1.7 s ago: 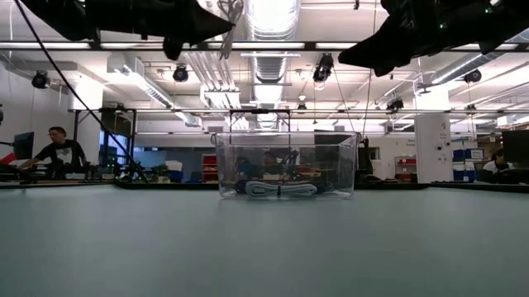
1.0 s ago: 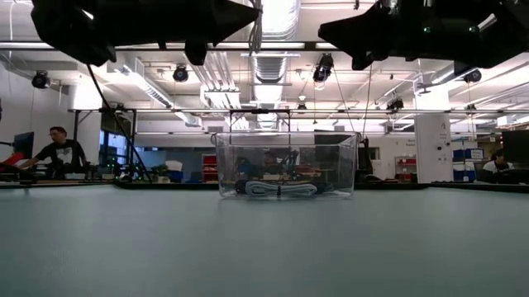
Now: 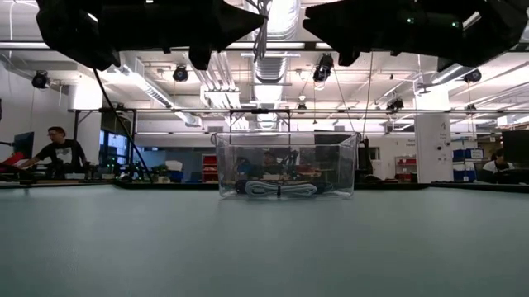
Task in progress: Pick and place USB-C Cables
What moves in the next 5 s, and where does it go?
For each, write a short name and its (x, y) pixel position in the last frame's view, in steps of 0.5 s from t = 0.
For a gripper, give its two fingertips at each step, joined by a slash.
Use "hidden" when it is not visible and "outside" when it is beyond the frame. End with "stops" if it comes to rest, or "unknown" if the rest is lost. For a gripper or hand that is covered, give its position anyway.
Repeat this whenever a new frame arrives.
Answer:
bundled white USB-C cable: (261, 21) (261, 22) (266, 22) (272, 22) (280, 23) (291, 26) (293, 27) (295, 34) (300, 56) (305, 83) (305, 103)
robot's left gripper: (260, 19)/(260, 19) (260, 20)/(260, 20) (260, 20)/(260, 20) (268, 25)/(268, 25) (281, 16)/(281, 16) (293, 21)/(293, 21) (291, 24)/(292, 23) (280, 26)/(285, 11) (246, 25)/(249, 10) (237, 18)/(239, 3) (233, 20)/(234, 5)
robot's right gripper: (307, 13)/(305, 21) (293, 9)/(291, 21) (292, 9)/(291, 21) outside/(286, 12) outside/(284, 13) (282, 7)/(282, 13) (282, 13)/(282, 13) (282, 19)/(282, 20) (288, 34)/(288, 35) (297, 75)/(297, 75) (293, 110)/(293, 110)

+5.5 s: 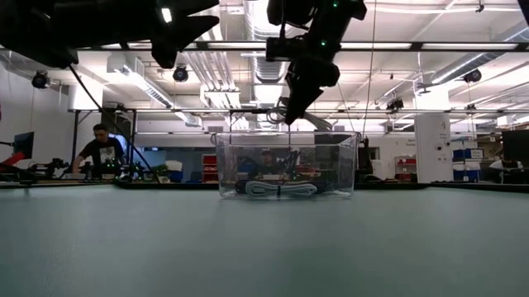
bundled white USB-C cable: (298, 115) (297, 115) (292, 114) (290, 113) (290, 114) (291, 122) (289, 134) (288, 146) (288, 147) (282, 151) (274, 156)
robot's right gripper: (287, 122)/(287, 122) (286, 124)/(286, 123) (282, 122)/(282, 122) (278, 120)/(278, 120) (278, 120)/(278, 120) (278, 125)/(278, 125) (275, 125)/(275, 125) (275, 150)/(275, 150) (274, 148)/(274, 148) (273, 150)/(272, 150) (261, 157)/(261, 157)

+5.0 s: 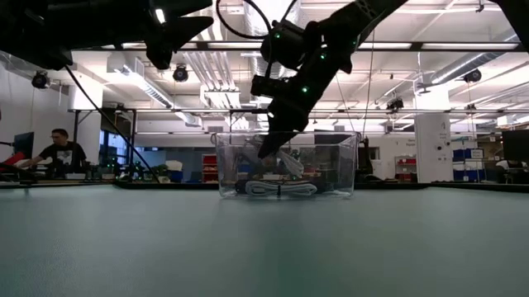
bundled white USB-C cable: (274, 156) (267, 162) (258, 178) (255, 184) stops
robot's left gripper: (211, 17)/(210, 1) (211, 17)/(210, 1) (211, 18)/(210, 1) (211, 27)/(211, 12) (192, 47)/(189, 34) (159, 48)/(156, 44) (132, 52)/(131, 52) (118, 49)/(117, 49) (122, 62)/(121, 61) (125, 77)/(124, 77) (126, 89)/(126, 89)
robot's right gripper: (261, 157)/(261, 157) (257, 156)/(258, 156) (258, 154)/(260, 154) (266, 110)/(266, 112) (306, 89)/(306, 90) (336, 79)/(336, 80) (366, 82)/(366, 82) (388, 74)/(387, 74) (399, 57)/(398, 57) (411, 34)/(410, 34) (399, 71)/(399, 71)

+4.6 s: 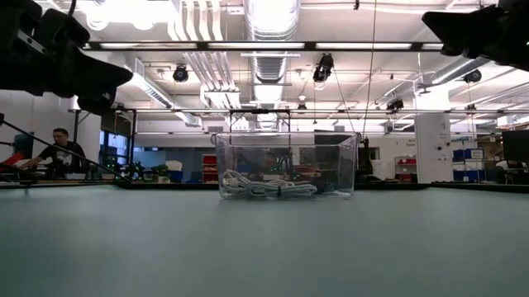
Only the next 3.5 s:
robot's left gripper: (125, 81)/(125, 81) (126, 92)/(126, 92) (127, 103)/(126, 102) (127, 109)/(126, 109) stops
robot's right gripper: (416, 27)/(416, 27) (397, 85)/(398, 85) (396, 97)/(396, 98) stops

